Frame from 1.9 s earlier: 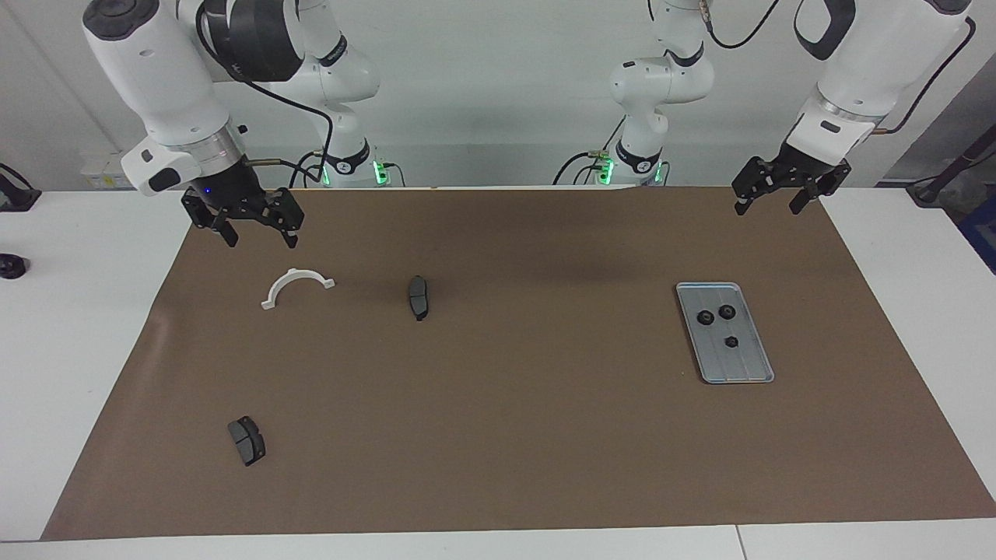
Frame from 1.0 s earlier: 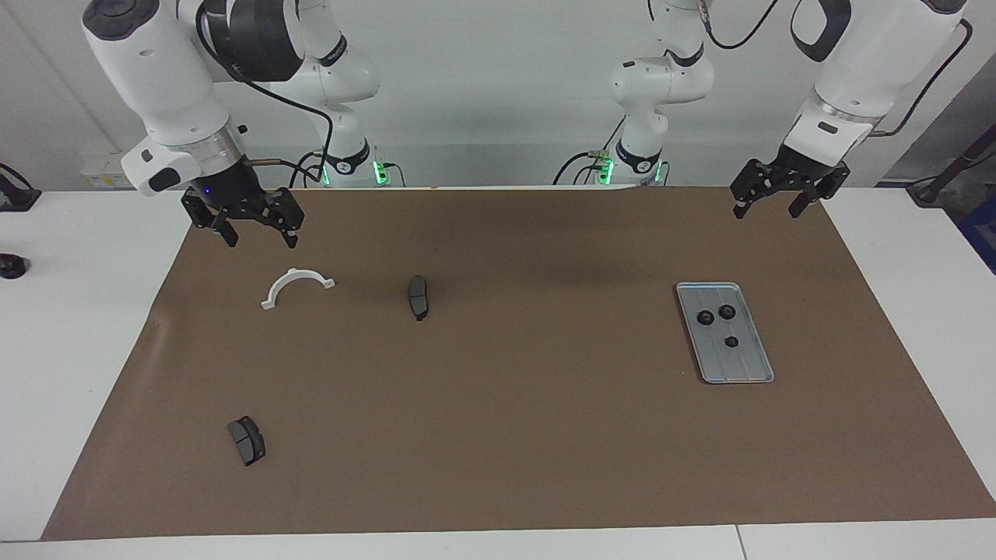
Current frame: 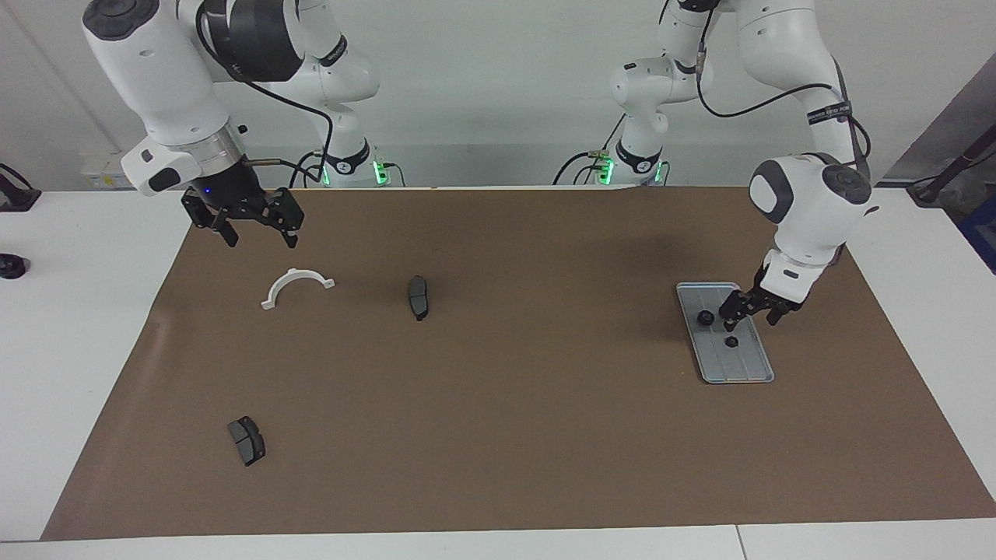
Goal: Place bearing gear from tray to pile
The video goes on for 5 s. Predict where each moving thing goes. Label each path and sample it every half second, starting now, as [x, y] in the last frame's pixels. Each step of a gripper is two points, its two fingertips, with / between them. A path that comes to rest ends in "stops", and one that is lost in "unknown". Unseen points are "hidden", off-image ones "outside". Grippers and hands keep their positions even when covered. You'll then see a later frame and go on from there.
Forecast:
small black bearing gear: [731, 341] [731, 341] [731, 341] [730, 339] [705, 329] [593, 325] [561, 333] [528, 342] [501, 348] stops
robot's left gripper: [729, 329]/[768, 323] [721, 346]/[745, 342] [719, 346]/[739, 343] [724, 347]/[733, 345] [708, 331]/[718, 328] [573, 325]/[582, 322] [497, 342]/[506, 339] [499, 348]/[521, 339] [611, 334]/[641, 308] [710, 341]/[730, 313] [711, 328]/[719, 305]
robot's right gripper: [237, 243]/[292, 244] [237, 243]/[292, 244] [237, 243]/[292, 244] [236, 243]/[291, 244] [234, 243]/[289, 245] [234, 243]/[289, 245] [234, 244]/[289, 246] [252, 258]/[308, 258] [291, 292]/[346, 291] [348, 319]/[400, 319] [434, 328]/[482, 331]

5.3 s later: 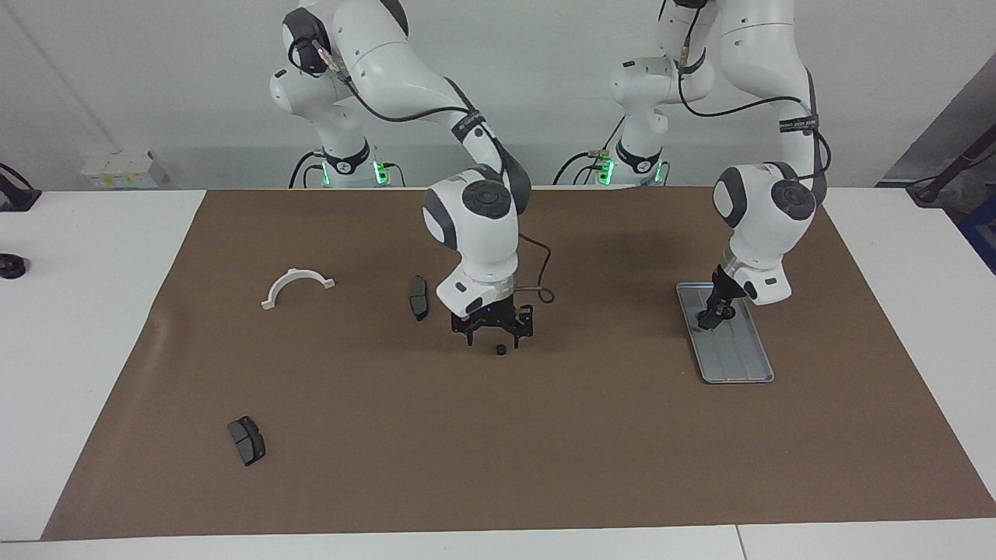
small black bearing gear: [501, 348] [501, 348] [501, 350] [493, 356] [434, 376] [328, 390] [311, 390] stops
large black bearing gear: [705, 317] [705, 317] [709, 317] [708, 315] [653, 313] [532, 325] [499, 341] [498, 350] stops
robot's left gripper: [702, 328]/[709, 306] [702, 329]/[708, 310] [703, 326]/[706, 316] [715, 320]/[725, 310] [651, 319]/[664, 312] [519, 324]/[533, 321] [488, 352]/[502, 348] [482, 349]/[511, 339] [586, 333]/[618, 310] [711, 328]/[737, 301] [734, 323]/[753, 302]
robot's right gripper: [471, 343]/[513, 346] [489, 356]/[520, 357] [488, 354]/[511, 355] [494, 356]/[504, 356] [430, 378]/[441, 379] [308, 395]/[320, 395] [294, 391]/[318, 391] [279, 386]/[327, 386] [307, 384]/[355, 384] [457, 348]/[503, 348] [483, 362]/[523, 361]

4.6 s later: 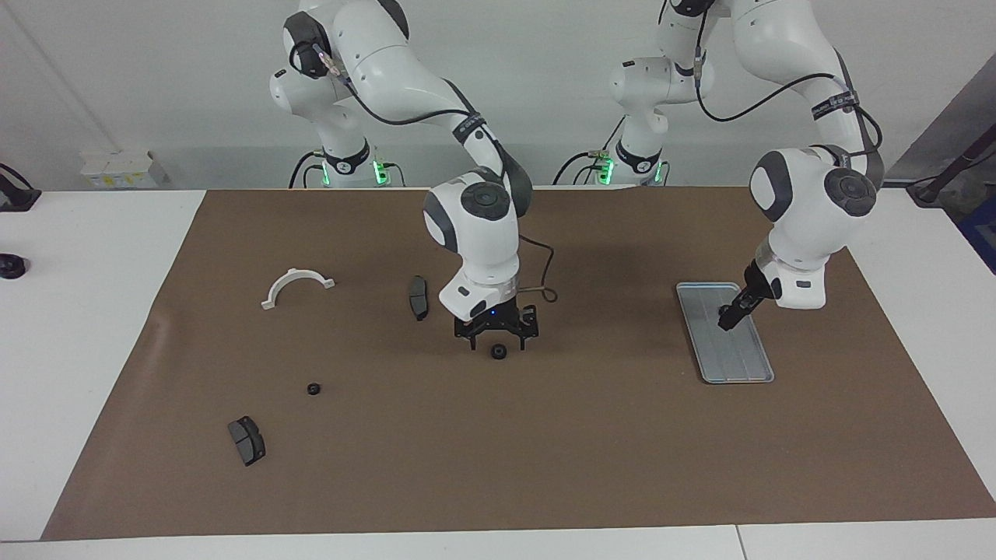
large black bearing gear: [498, 352] [498, 352] [498, 352] [500, 352] [506, 350] [484, 363] [418, 389] [335, 407] [284, 403] [270, 395] [272, 390]
large black bearing gear: [727, 311] [727, 311] [727, 311] [726, 313] [725, 315] [725, 302] [672, 292] [545, 309] [508, 327] [500, 334] [500, 334]
robot's left gripper: [722, 327]/[746, 301] [730, 322]/[745, 305] [723, 324]/[736, 309] [722, 324]/[735, 310] [725, 323]/[732, 315] [734, 314]/[742, 305] [668, 299]/[681, 292] [533, 313]/[547, 308] [492, 341]/[506, 337] [500, 336]/[535, 322] [635, 312]/[678, 300]
robot's right gripper: [473, 347]/[518, 347] [483, 363]/[520, 362] [483, 364]/[511, 363] [489, 362]/[508, 362] [499, 358]/[513, 357] [495, 361]/[508, 361] [407, 397]/[422, 396] [323, 415]/[339, 413] [261, 412]/[277, 411] [253, 394]/[286, 393] [349, 367]/[389, 365]

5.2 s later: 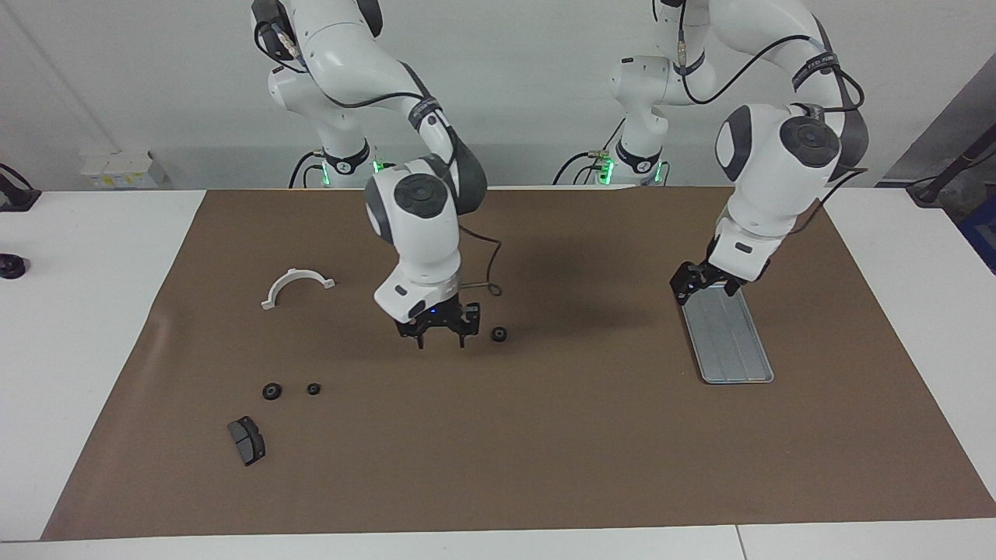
large black bearing gear: [500, 334] [500, 334] [500, 334] [500, 334] [504, 333] [506, 334] [473, 349] [369, 359] [312, 377] [298, 375] [305, 361]
robot's left gripper: [678, 303]/[722, 294] [722, 282]/[770, 281] [733, 237]/[785, 237] [742, 216]/[796, 216] [736, 222]/[789, 225] [739, 221]/[791, 224] [743, 221]/[796, 223] [743, 221]/[796, 223] [746, 208]/[800, 210] stops
robot's right gripper: [419, 346]/[456, 345] [479, 343]/[513, 343] [483, 344]/[513, 345] [484, 341]/[510, 343] [498, 330]/[520, 332] [499, 331]/[514, 333] [469, 347]/[485, 349] [363, 356]/[381, 357] [305, 376]/[323, 375] [289, 376]/[307, 376] [301, 353]/[317, 353]

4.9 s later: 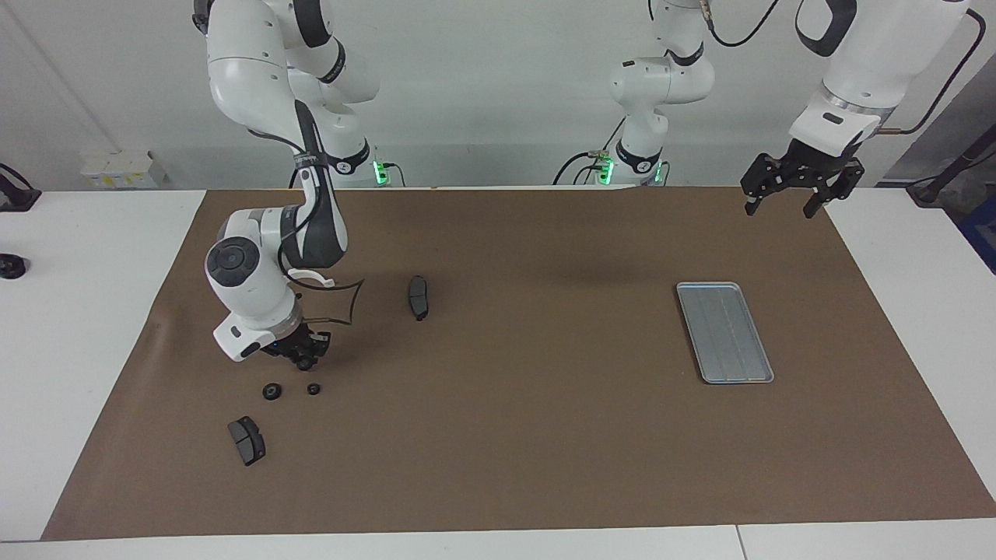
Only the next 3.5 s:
robot's right gripper: [298, 358]/[315, 358] [291, 341]/[328, 343] [266, 310]/[320, 311] [255, 273]/[313, 274] stops

